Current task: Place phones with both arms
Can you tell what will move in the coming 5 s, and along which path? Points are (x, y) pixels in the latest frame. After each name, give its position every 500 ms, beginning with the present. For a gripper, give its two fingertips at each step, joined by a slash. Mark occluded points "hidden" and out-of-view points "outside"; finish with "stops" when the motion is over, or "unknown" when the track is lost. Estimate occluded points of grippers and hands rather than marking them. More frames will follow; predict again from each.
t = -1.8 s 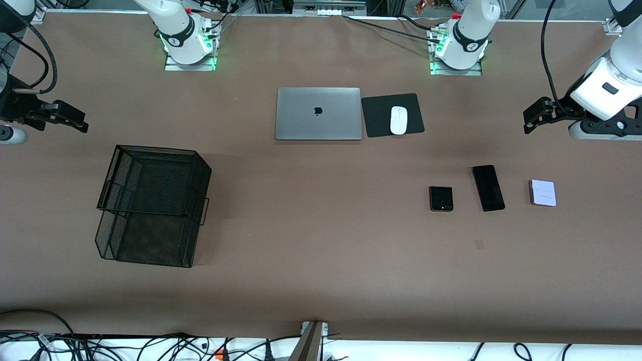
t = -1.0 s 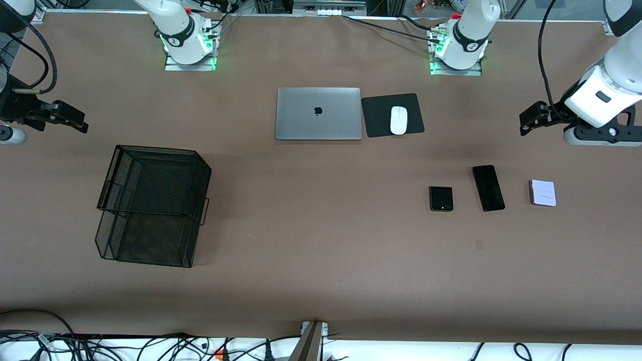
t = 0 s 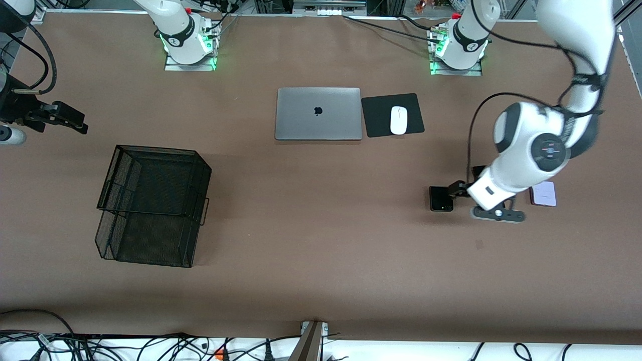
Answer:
small square black phone: (441, 199) (441, 199) (441, 199) (441, 199) (438, 198) (427, 197) (416, 196) (325, 184) stops
robot's left gripper: (454, 196)/(484, 200) (429, 198)/(455, 199) (423, 198)/(448, 199) (429, 200)/(454, 201) (428, 198)/(454, 201) (430, 199)/(451, 202) (404, 200)/(427, 205) (323, 185)/(345, 186) (318, 190)/(344, 190) (417, 204)/(448, 198) (464, 210)/(493, 208)
robot's right gripper: (45, 129)/(84, 131) (45, 129)/(84, 131) (45, 129)/(84, 131) (45, 129)/(84, 131) (45, 129)/(84, 131) (45, 129)/(84, 131) (45, 129)/(84, 131) (45, 129)/(84, 131) (47, 130)/(86, 132) (106, 148)/(142, 146) (248, 151)/(280, 154)

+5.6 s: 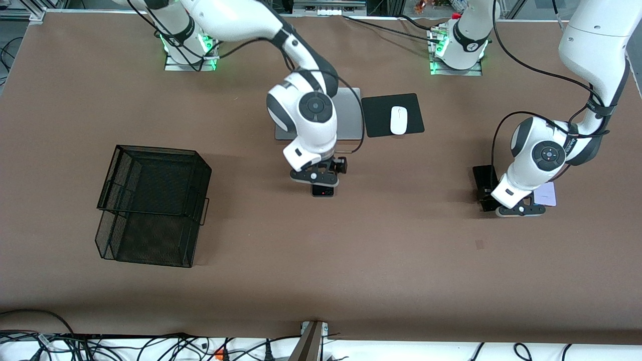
small square black phone: (323, 183) (323, 183) (323, 183) (296, 177) (268, 171) (163, 169) (131, 173) (133, 178) stops
long black smartphone: (488, 188) (488, 188) (488, 188) (482, 188) (475, 188) (442, 194) (415, 198) (340, 195) (335, 198) stops
robot's left gripper: (482, 201)/(509, 200) (480, 198)/(506, 197) (478, 198)/(499, 197) (475, 198)/(496, 197) (468, 198)/(491, 198) (433, 200)/(455, 199) (408, 205)/(429, 202) (335, 199)/(356, 197) (354, 208)/(380, 203) (448, 205)/(479, 201) (516, 204)/(547, 206)
robot's right gripper: (306, 171)/(334, 175) (310, 185)/(335, 188) (313, 187)/(334, 190) (312, 185)/(334, 188) (269, 167)/(295, 172) (153, 166)/(180, 169) (115, 171)/(140, 173) (114, 177)/(141, 180) (99, 183)/(132, 185) (173, 173)/(207, 174) (295, 176)/(324, 175)

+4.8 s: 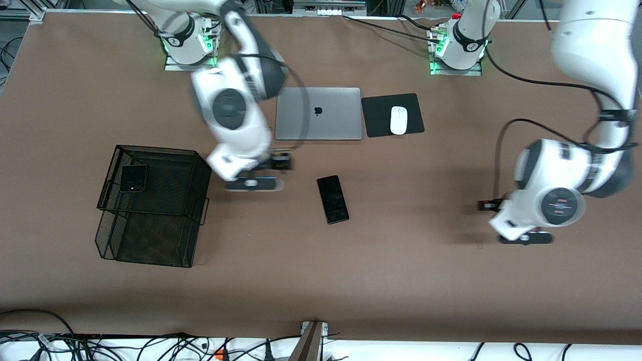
long black smartphone: (333, 200) (333, 200) (333, 200) (334, 200) (335, 200) (314, 197) (242, 188) (174, 180) (167, 178) stops
lilac folded phone: hidden (543, 193) (543, 193) (543, 193) (543, 193) (540, 193) (524, 199) (466, 205) (375, 201) (329, 200) (329, 200)
robot's left gripper: (483, 205)/(515, 204) (534, 201)/(563, 206) (527, 194)/(553, 198) (530, 193)/(556, 197) (529, 192)/(555, 195) (529, 193)/(551, 195) (520, 197)/(541, 201) (448, 202)/(472, 206) (359, 203)/(380, 207) (318, 198)/(341, 199) (348, 206)/(375, 205)
robot's right gripper: (245, 171)/(277, 172) (318, 177)/(346, 174) (321, 189)/(347, 184) (319, 194)/(344, 189) (323, 195)/(343, 191) (308, 188)/(332, 185) (233, 172)/(260, 174) (146, 169)/(173, 172) (152, 166)/(177, 167) (146, 169)/(177, 171) (131, 166)/(166, 169)

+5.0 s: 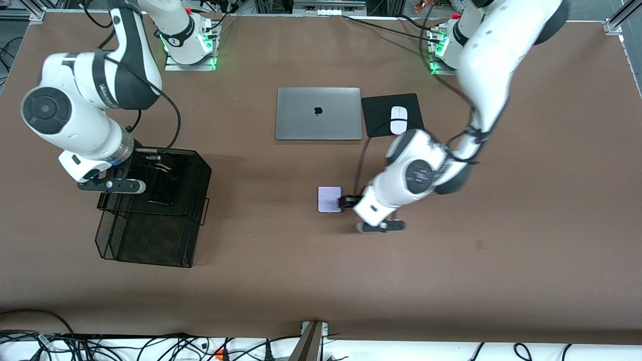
lilac folded phone: (329, 200) (329, 200) (329, 200) (329, 200) (329, 200) (329, 200) (329, 200) (325, 200) (277, 201) (203, 224) (138, 253)
robot's left gripper: (344, 206)/(371, 205) (438, 199)/(471, 203) (518, 182)/(558, 183) (547, 146)/(589, 147) (544, 146)/(585, 147) stops
robot's right gripper: (132, 167)/(166, 169) (203, 160)/(236, 166) (299, 165)/(328, 172) (316, 179)/(342, 186) (316, 191)/(341, 197) (315, 192)/(340, 198) (318, 192)/(341, 196) (314, 193)/(336, 197) (274, 180)/(302, 183) (159, 215)/(190, 215) (123, 247)/(152, 242)

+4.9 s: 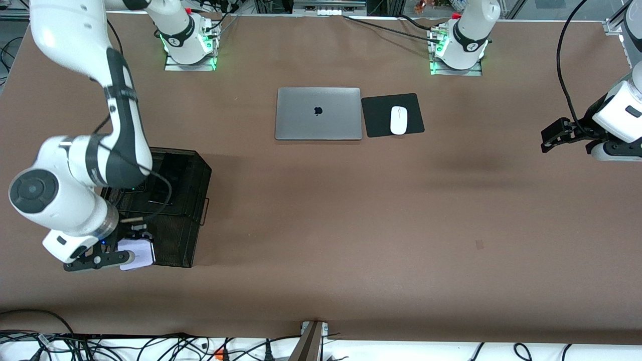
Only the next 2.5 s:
lilac folded phone: (135, 253) (150, 253) (153, 241) stops
robot's right gripper: (119, 244)/(149, 240) (135, 245)/(161, 240) (131, 234)/(160, 231) (102, 215)/(133, 214) (59, 176)/(97, 174) (51, 138)/(89, 140)

